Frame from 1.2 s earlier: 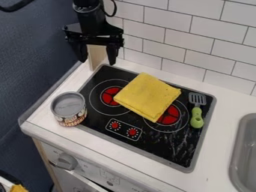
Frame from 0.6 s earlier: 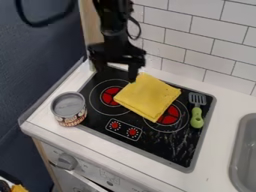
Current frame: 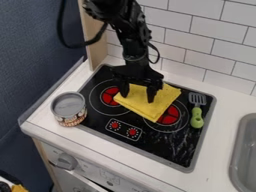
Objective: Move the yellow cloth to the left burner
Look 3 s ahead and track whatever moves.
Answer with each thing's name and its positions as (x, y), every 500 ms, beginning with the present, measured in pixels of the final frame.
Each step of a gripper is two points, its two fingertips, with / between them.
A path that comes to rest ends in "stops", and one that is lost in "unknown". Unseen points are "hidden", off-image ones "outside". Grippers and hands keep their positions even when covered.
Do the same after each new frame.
yellow cloth: (147, 97) (148, 97) (131, 90) (115, 85) (102, 86) (96, 87) (96, 88)
black robot gripper: (124, 97)/(150, 102) (129, 98)/(153, 105) (112, 93)/(135, 100) (95, 89)/(118, 95) (82, 89)/(105, 95) (78, 78)/(103, 83) (82, 61)/(107, 64)

